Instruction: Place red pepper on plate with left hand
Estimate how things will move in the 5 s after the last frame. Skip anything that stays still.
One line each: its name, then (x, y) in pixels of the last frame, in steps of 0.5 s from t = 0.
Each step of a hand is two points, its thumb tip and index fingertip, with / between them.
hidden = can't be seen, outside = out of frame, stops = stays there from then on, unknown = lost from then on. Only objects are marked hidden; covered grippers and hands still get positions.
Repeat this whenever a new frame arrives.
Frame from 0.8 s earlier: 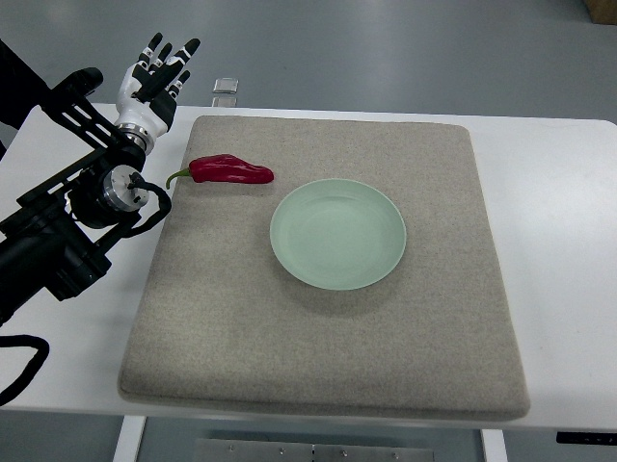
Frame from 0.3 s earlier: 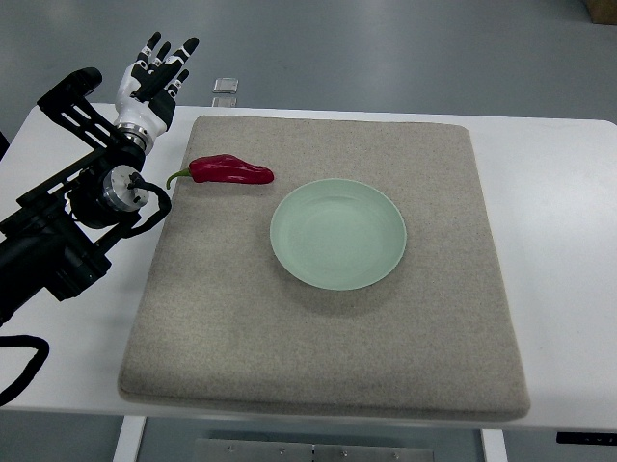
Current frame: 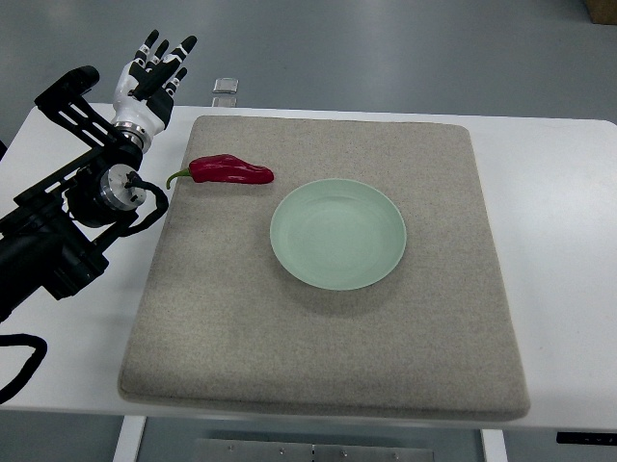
black and white robot hand: (194, 38)/(156, 32) (195, 44)/(155, 35) (206, 52)/(165, 28) (217, 59)/(174, 22) (219, 88)/(190, 39) (215, 129)/(211, 70) (212, 171)/(232, 102) (214, 179)/(237, 120) (217, 179)/(238, 136) (219, 180)/(238, 148) (218, 181)/(236, 152)

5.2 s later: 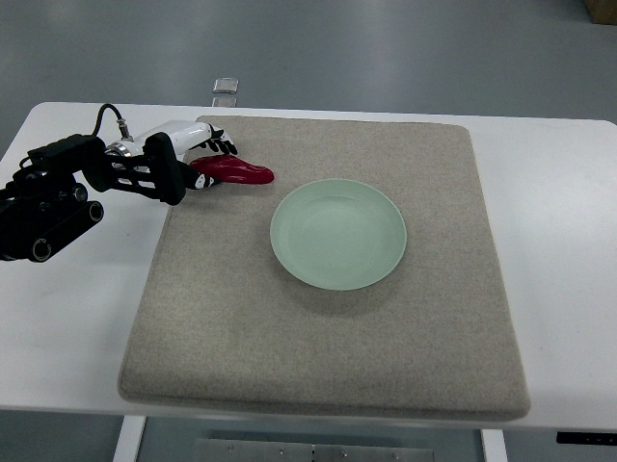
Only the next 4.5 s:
red pepper: (226, 170) (226, 173) (273, 182) (321, 190) (348, 205) (347, 227) (346, 230) stops
black and white robot hand: (218, 182)/(235, 153) (221, 184)/(237, 158) (268, 191)/(287, 167) (315, 199)/(336, 175) (342, 212)/(365, 191) (341, 233)/(364, 214) (340, 210)/(359, 169) (336, 143)/(342, 50) (237, 44)/(191, 9) (185, 27)/(147, 19)

